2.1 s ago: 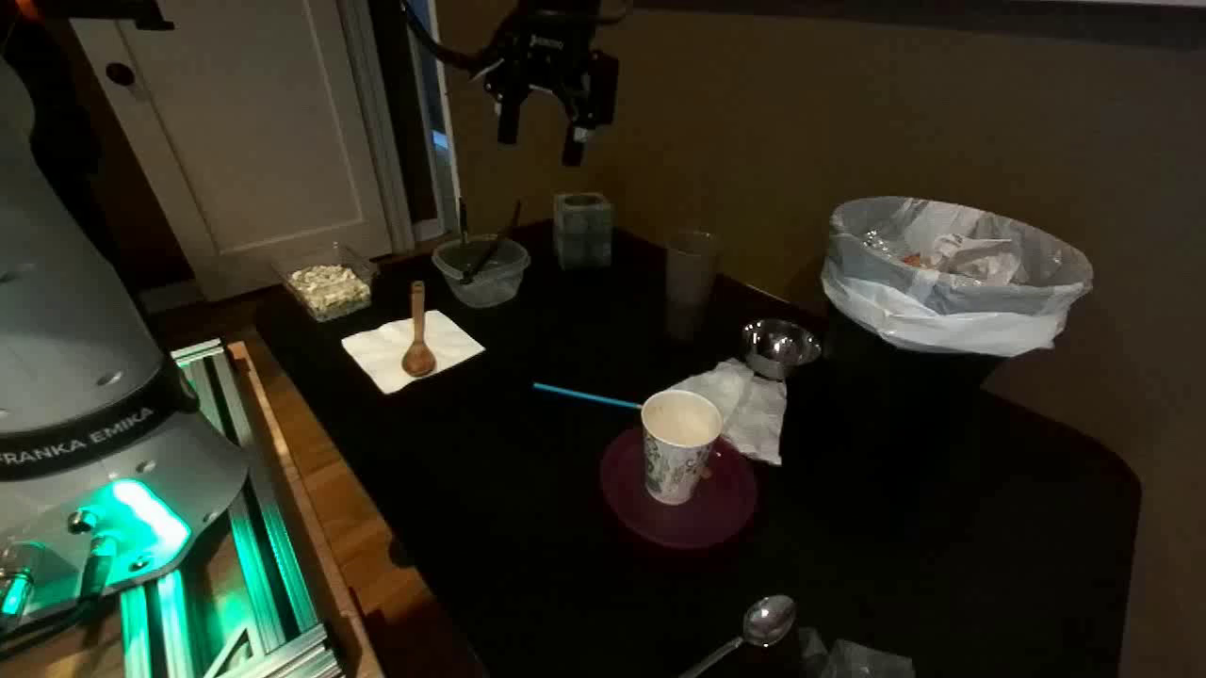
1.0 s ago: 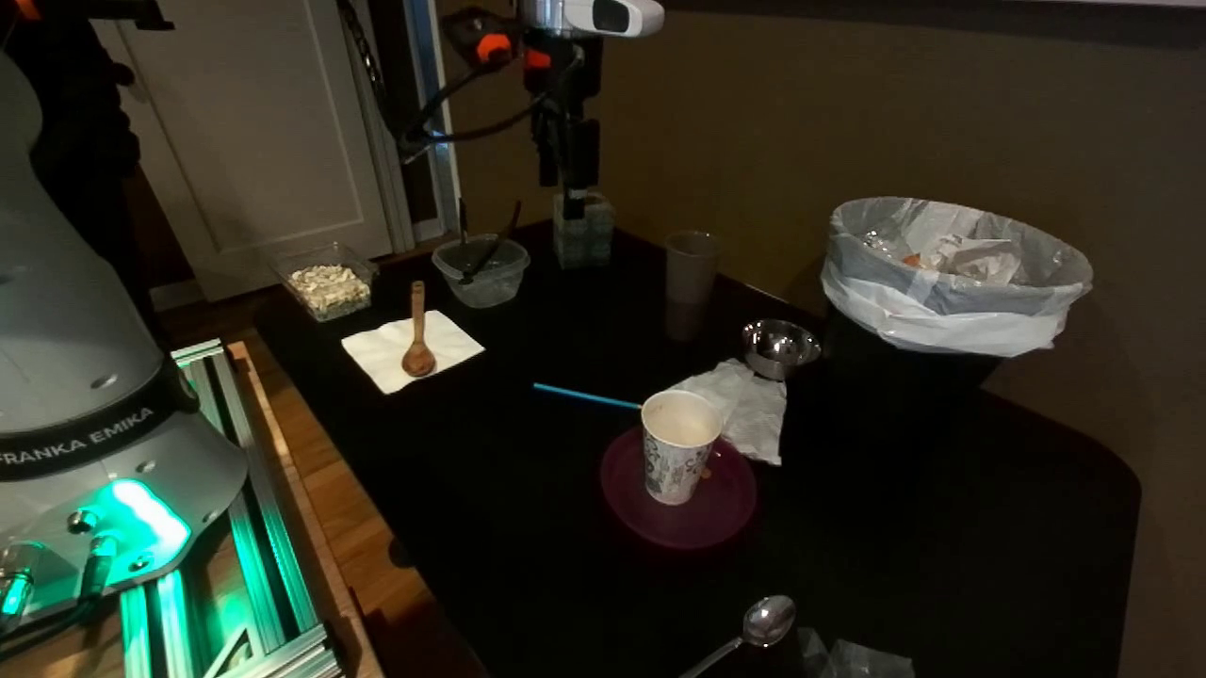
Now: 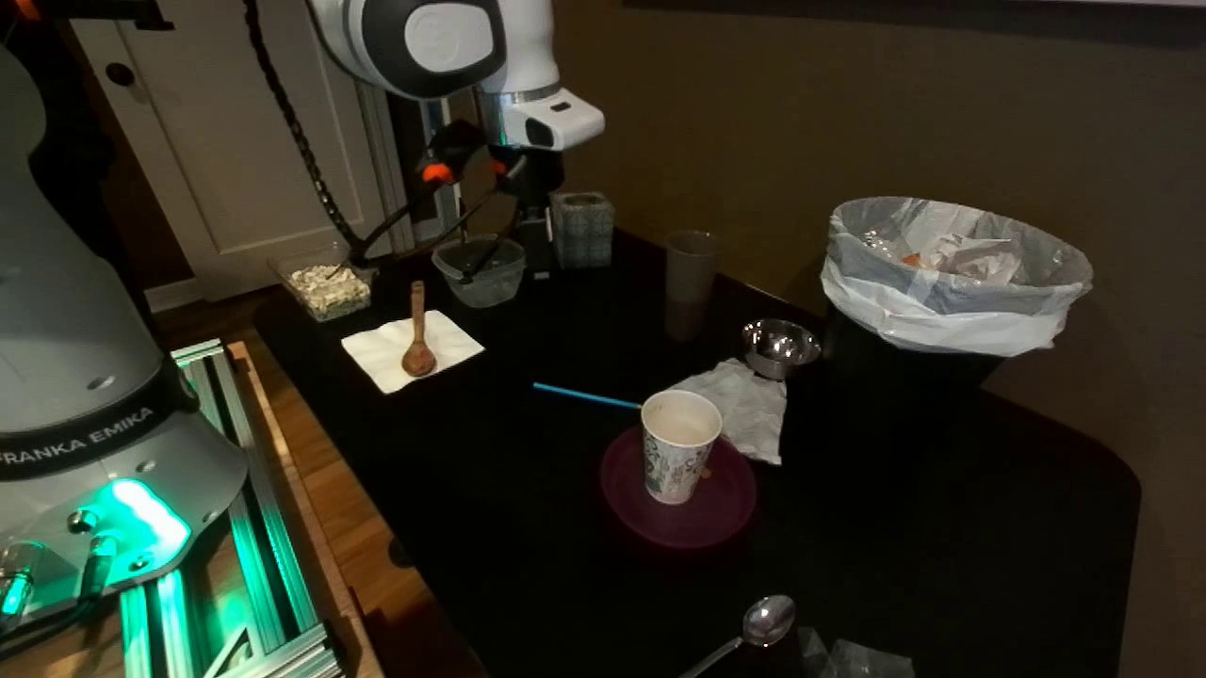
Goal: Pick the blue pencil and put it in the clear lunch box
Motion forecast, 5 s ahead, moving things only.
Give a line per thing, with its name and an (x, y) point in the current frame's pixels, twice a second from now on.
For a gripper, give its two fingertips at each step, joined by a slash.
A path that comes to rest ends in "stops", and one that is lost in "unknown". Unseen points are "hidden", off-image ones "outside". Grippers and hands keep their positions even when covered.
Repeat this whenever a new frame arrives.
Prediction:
gripper: (548, 290)/(546, 255) (548, 301)/(549, 269) (523, 316)/(529, 291) (511, 342)/(519, 316) (512, 342)/(521, 316) (543, 348)/(560, 318) (572, 365)/(584, 331) (579, 392)/(586, 355) (578, 403)/(588, 366) (586, 404)/(596, 370) (589, 406)/(596, 383)

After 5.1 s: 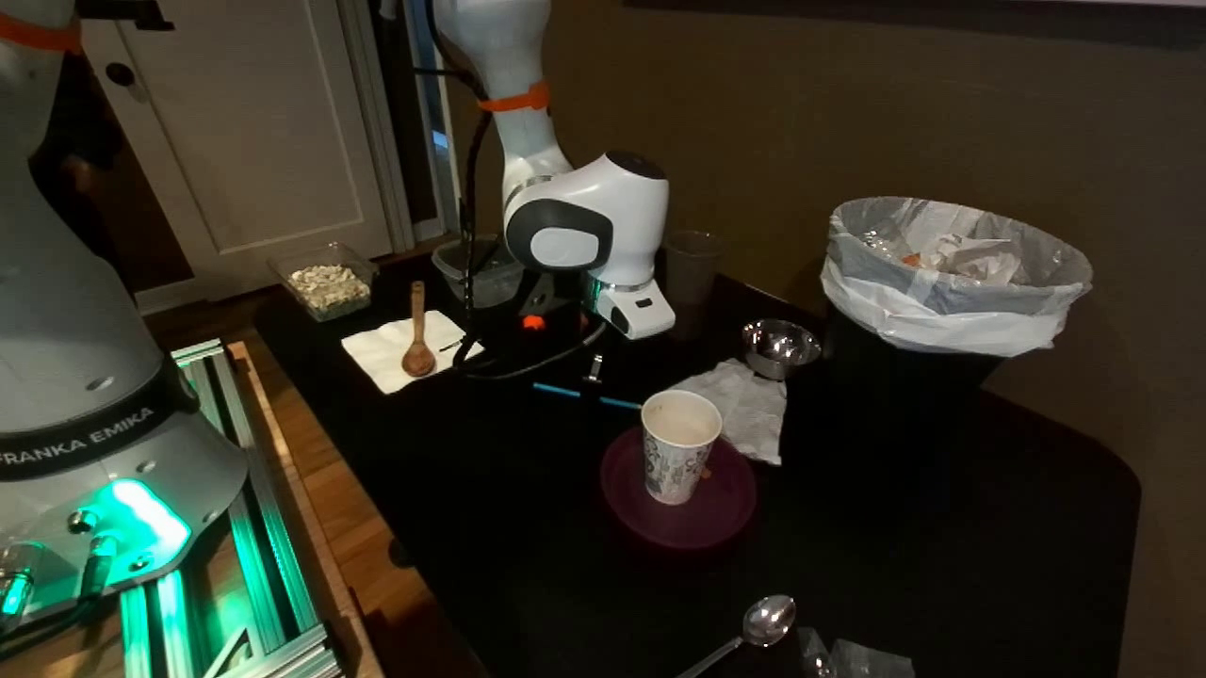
blue pencil: (590, 395) (590, 392) (550, 345) (507, 295) (464, 245) (441, 218) (418, 191) (406, 171) (429, 169) (457, 177) (472, 191)
gripper: (591, 405)/(596, 388) (594, 396)/(595, 392) (575, 342)/(576, 338) (519, 273)/(518, 270) (477, 249)/(476, 245) (432, 196)/(430, 192) (403, 173)/(399, 170) (410, 161)/(406, 157) (437, 152)/(433, 149) (471, 159)/(467, 157) (481, 162)/(476, 161)

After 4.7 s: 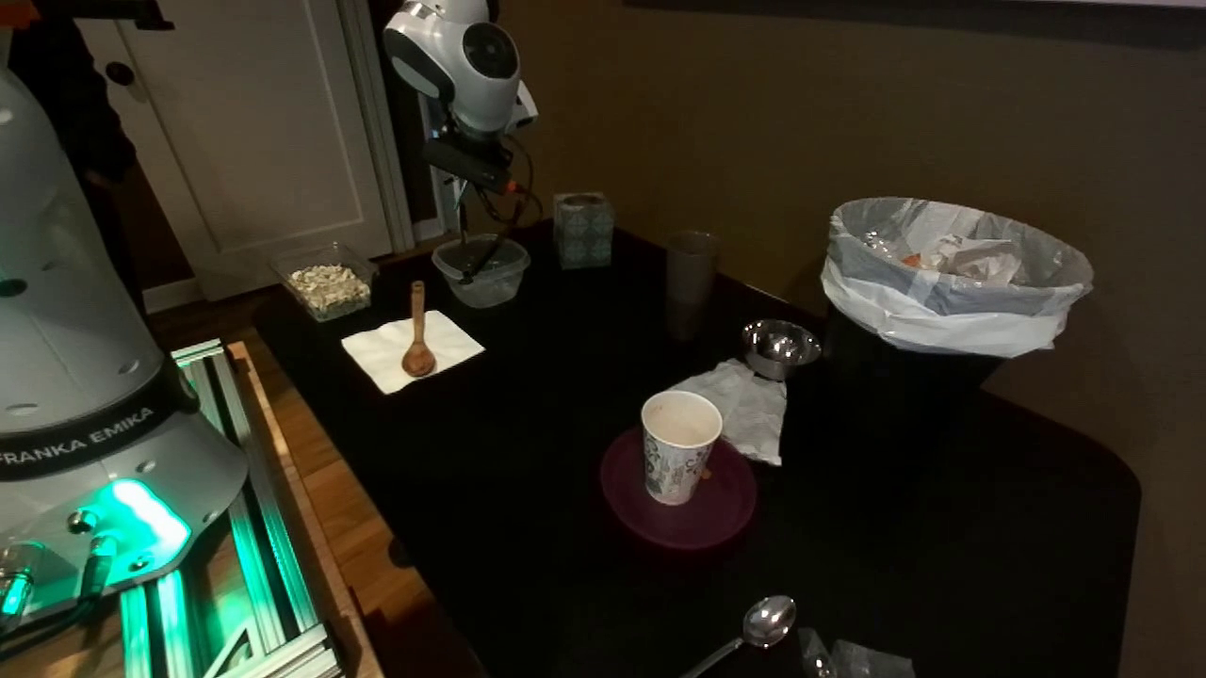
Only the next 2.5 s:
blue pencil: (467, 183) (476, 197) (485, 212) (490, 229) (482, 251) (480, 261)
gripper: (475, 165)/(471, 164) (494, 165)/(490, 163) (505, 183)/(501, 182) (504, 203)/(499, 202) (503, 215)/(479, 205) (531, 193)/(488, 171)

